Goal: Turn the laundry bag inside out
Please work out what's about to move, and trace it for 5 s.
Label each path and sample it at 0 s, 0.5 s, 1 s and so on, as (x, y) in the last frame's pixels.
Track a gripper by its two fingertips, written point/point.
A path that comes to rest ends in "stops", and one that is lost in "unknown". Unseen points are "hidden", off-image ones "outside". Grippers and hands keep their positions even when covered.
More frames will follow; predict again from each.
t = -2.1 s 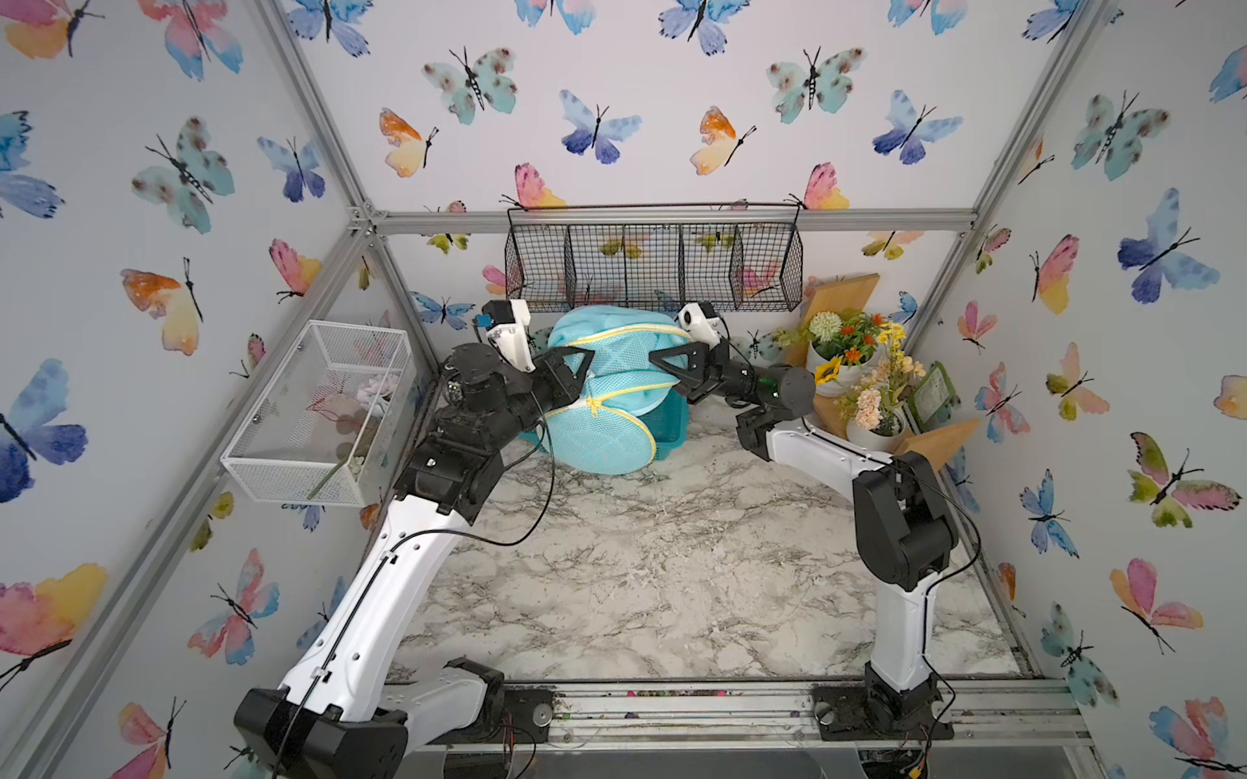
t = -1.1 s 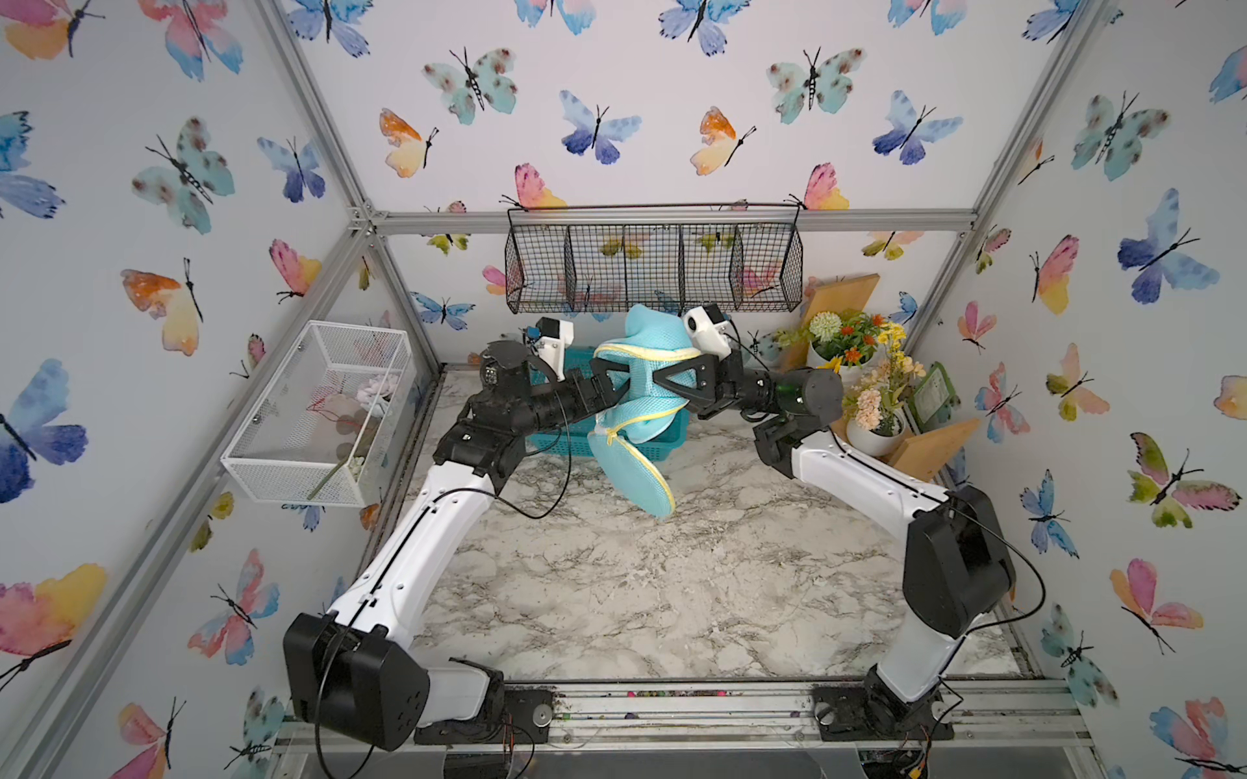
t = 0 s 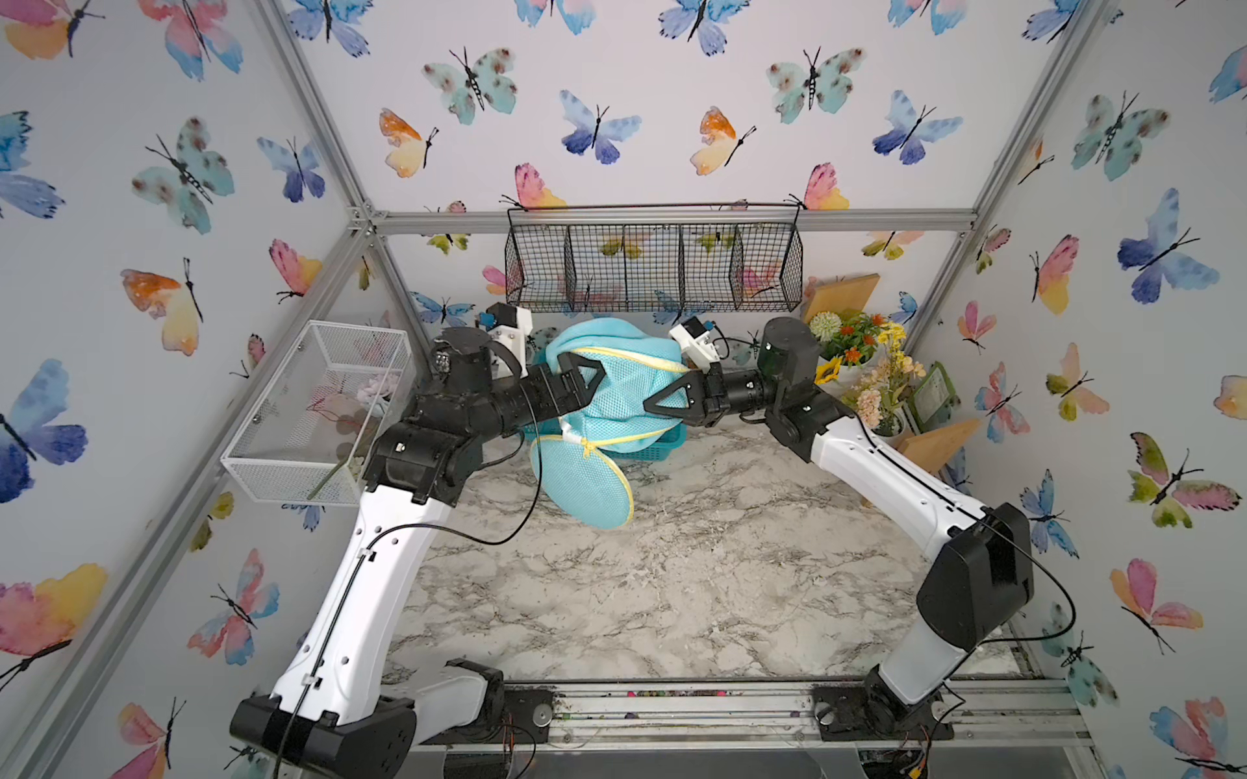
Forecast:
turquoise mesh laundry bag: (612, 407) (629, 417) (629, 415) (625, 436) (627, 438) (620, 456) (616, 473) (616, 502) (629, 489) stops
robot's left gripper: (563, 382)/(605, 367) (584, 403)/(612, 391) (576, 365)/(603, 358) (567, 324)/(619, 329) (597, 386)/(654, 421) (586, 356)/(635, 386) (593, 341)/(626, 359) (585, 356)/(622, 369) (564, 370)/(618, 386) (602, 424)/(628, 432) (615, 396)/(619, 397)
robot's right gripper: (643, 409)/(643, 410) (657, 400)/(655, 401) (667, 402)/(666, 404) (657, 409)/(656, 411) (658, 422)/(658, 424) (652, 445)/(651, 446) (646, 466)/(646, 468) (651, 481)/(651, 482) stops

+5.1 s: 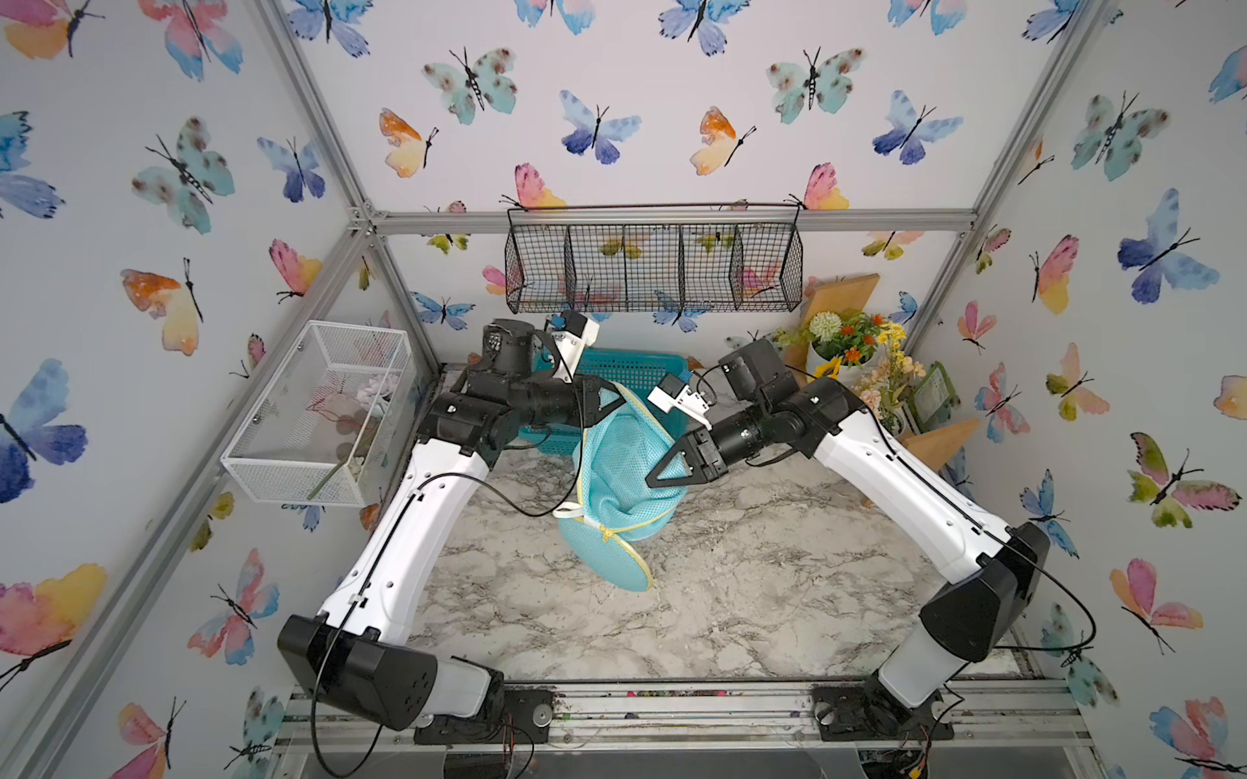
turquoise mesh laundry bag: (623, 485) (637, 470) (651, 452) (664, 434) (677, 415) (664, 458) (650, 478) (646, 477) (643, 459) (629, 429) (625, 413)
robot's left gripper: (622, 392)/(625, 393) (637, 417)/(637, 417) (620, 447)/(620, 446) (615, 447)/(617, 444) (584, 426)/(599, 408) (576, 359)/(597, 352) (616, 396)/(632, 393) (634, 426)/(635, 426) (615, 387)/(616, 387) (612, 374)/(614, 374) (581, 369)/(582, 367)
robot's right gripper: (648, 484)/(648, 484) (658, 470)/(659, 469) (674, 453)/(676, 451) (702, 379)/(703, 379) (708, 345)/(707, 345) (690, 413)/(690, 415) (676, 428)/(675, 430) (670, 429)/(669, 430) (686, 381)/(694, 396) (661, 432)/(675, 441) (677, 416)/(677, 417)

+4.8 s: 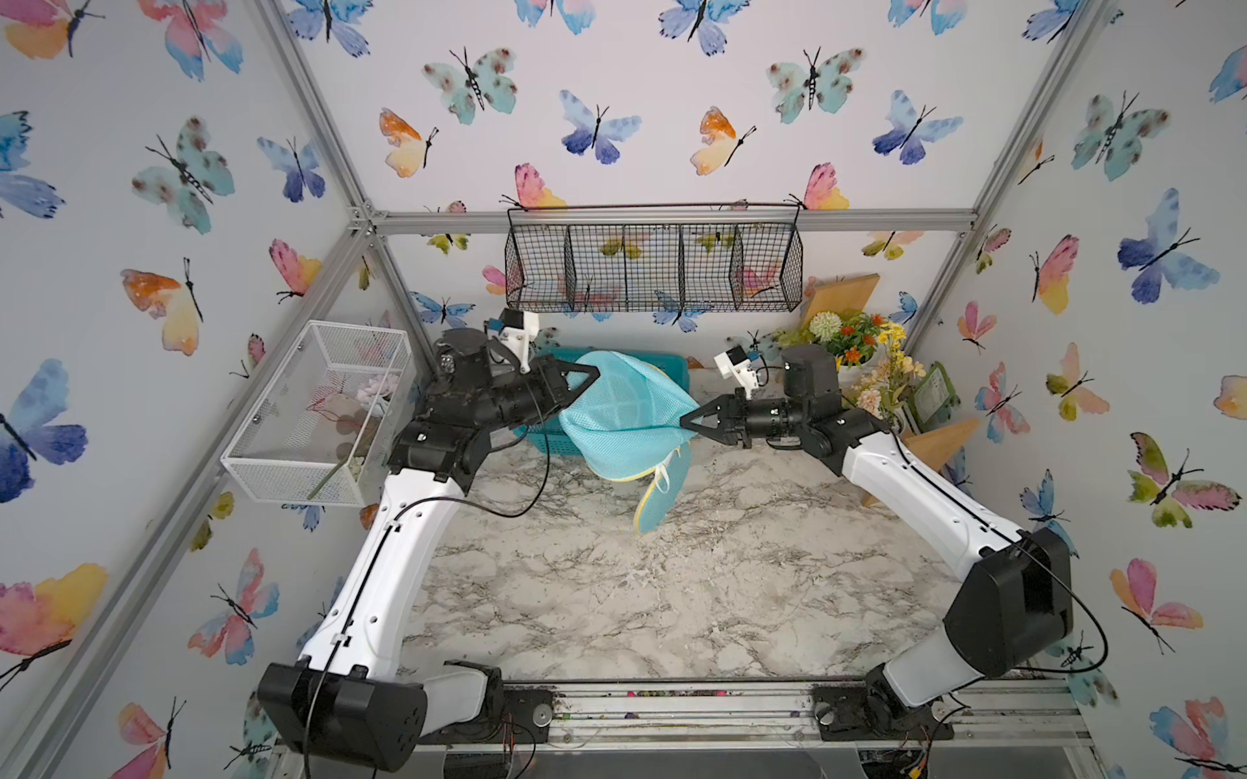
turquoise mesh laundry bag: (627, 423) (622, 395) (623, 383) (613, 401) (610, 415) (613, 417) (600, 398) (586, 378) (592, 368) stops
robot's left gripper: (593, 371)/(594, 370) (584, 349)/(583, 348) (595, 363)/(595, 362) (603, 358)/(602, 357) (574, 355)/(573, 354) (581, 377)/(580, 376) (563, 349)/(562, 347) (532, 325)/(530, 324) (542, 316)/(540, 315) stops
robot's right gripper: (683, 421)/(684, 421) (669, 398)/(669, 399) (663, 354)/(662, 355) (627, 401)/(627, 402) (637, 430)/(637, 431) (650, 400)/(649, 400) (662, 425)/(662, 428) (667, 414)/(664, 421) (626, 433)/(635, 438) (620, 416)/(622, 418) (622, 420)/(623, 420)

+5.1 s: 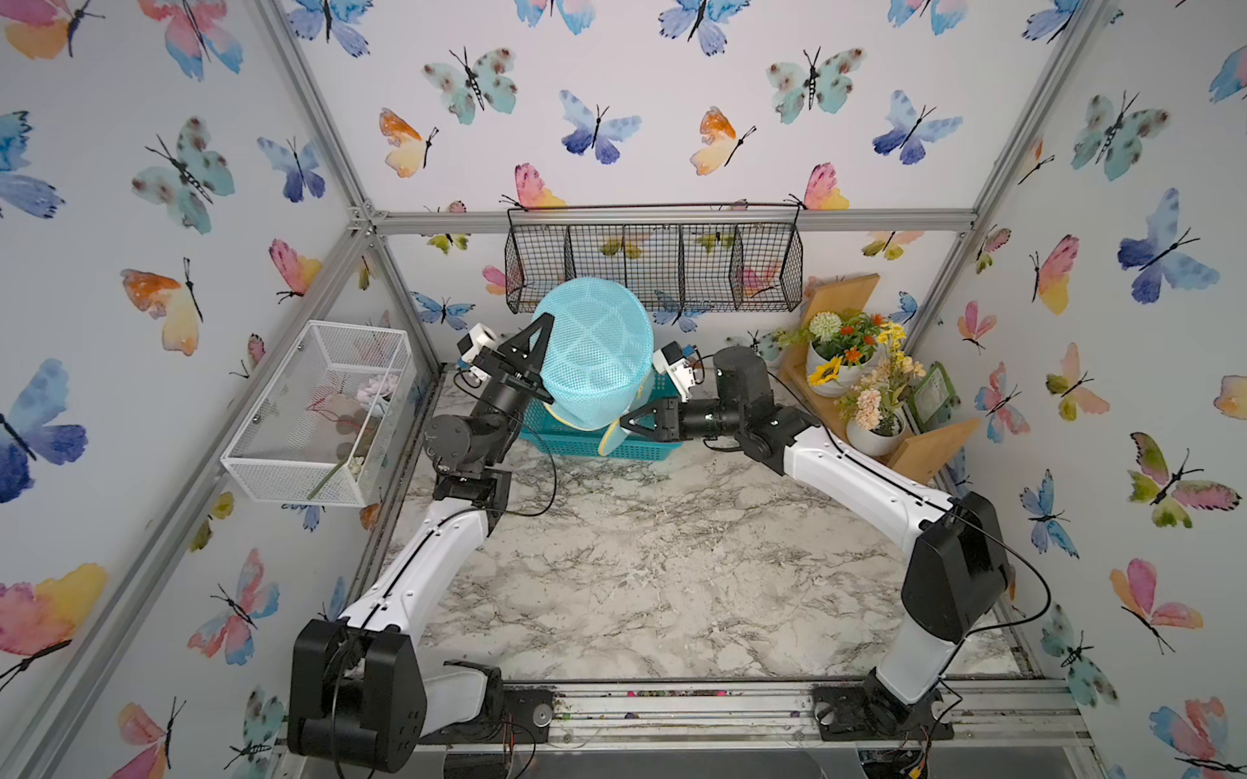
turquoise mesh laundry bag: (594, 358) (606, 386) (614, 395) (622, 413) (622, 413) (633, 428) (649, 435) (656, 441) (657, 445) stops
robot's left gripper: (550, 317)/(549, 316) (552, 334)/(549, 332) (575, 340)/(574, 338) (585, 344)/(583, 342) (585, 347)/(584, 344) (583, 367)/(576, 356) (568, 361)/(597, 323) (584, 460)/(643, 477) (614, 452)/(669, 481) (650, 449)/(681, 468) (669, 457)/(671, 458)
robot's right gripper: (621, 422)/(625, 422) (674, 423)/(693, 397) (690, 399)/(687, 399) (680, 414)/(668, 415) (671, 418)/(656, 422) (667, 423)/(666, 423) (659, 407)/(659, 408) (652, 396)/(652, 397) (650, 402)/(651, 403) stops

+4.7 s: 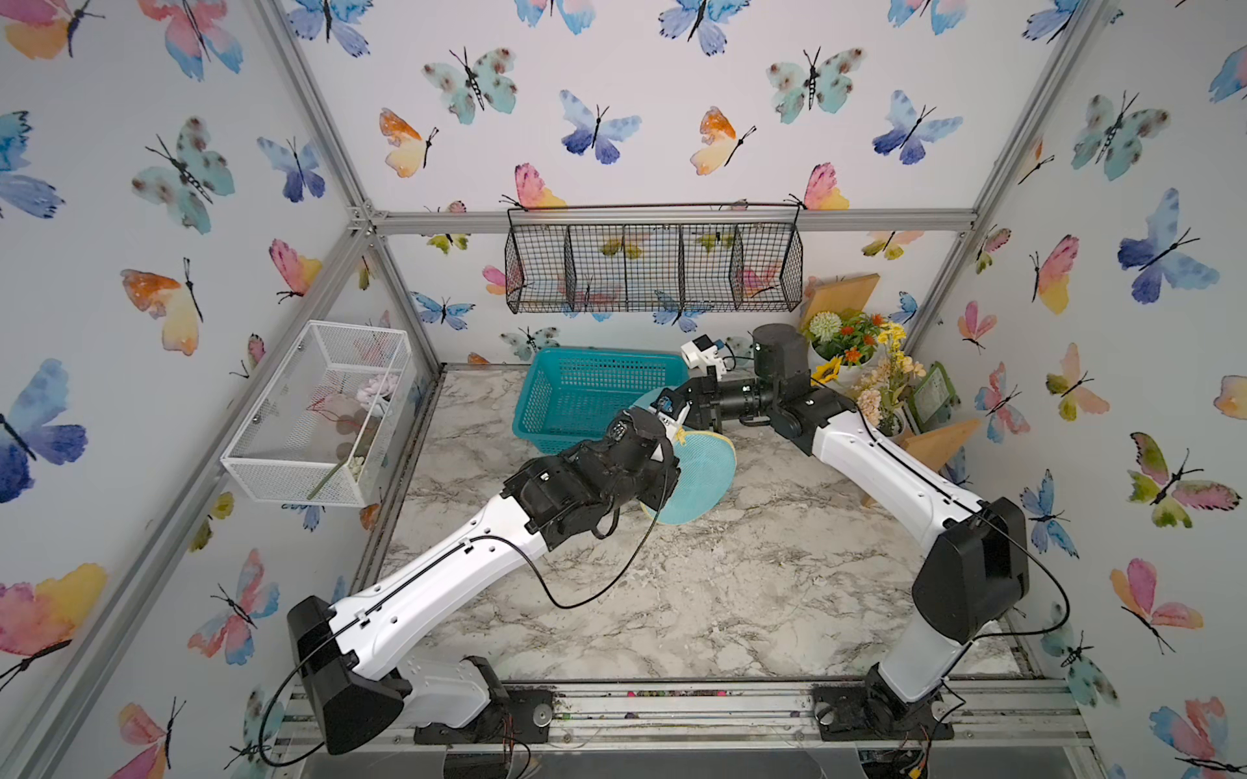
turquoise mesh laundry bag: (664, 454) (647, 450) (629, 446) (632, 440) (636, 435) (636, 434) (633, 435) (624, 440) (600, 455) (618, 450) (622, 451)
robot's left gripper: (662, 453)/(678, 463) (666, 456)/(668, 457) (635, 437)/(637, 439) (642, 429)/(645, 430) (644, 425)/(647, 426) (645, 427)/(648, 428) (647, 427)/(649, 427) (626, 444)/(629, 445) (612, 456)/(614, 457) (622, 448)/(624, 449) (628, 453)/(630, 454)
robot's right gripper: (650, 410)/(651, 411) (654, 402)/(658, 412) (705, 371)/(709, 376) (677, 413)/(680, 420) (660, 421)/(665, 428) (655, 407)/(660, 414) (655, 411)/(656, 412) (674, 416)/(674, 417) (682, 395)/(684, 402) (675, 412)/(679, 417) (658, 414)/(662, 421)

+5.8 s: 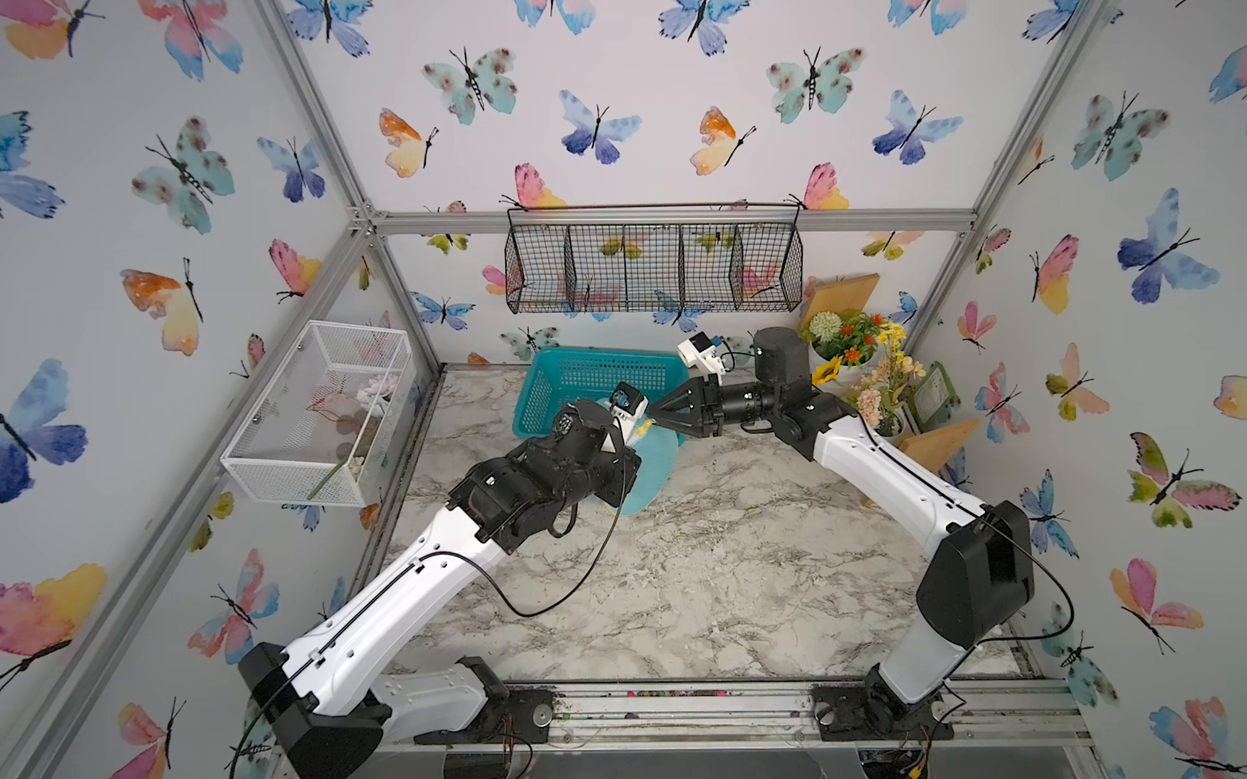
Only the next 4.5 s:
turquoise mesh laundry bag: (627, 452) (627, 456) (626, 458) (625, 460) (628, 457) (627, 456) (628, 455) (639, 455) (675, 463) (665, 464)
robot's left gripper: (630, 452)/(632, 454) (631, 454)/(633, 455) (632, 455)/(634, 457) (630, 459)/(633, 460) (631, 456)/(633, 457) (630, 455)/(632, 456) (630, 455)/(632, 456) (628, 453)/(630, 454) (621, 447)/(646, 462) (659, 420)/(690, 443)
robot's right gripper: (648, 411)/(651, 420) (646, 421)/(648, 430) (635, 427)/(638, 434) (634, 437)/(637, 440) (639, 431)/(640, 433) (645, 425)/(646, 429) (645, 429)/(645, 430) (667, 413)/(667, 414) stops

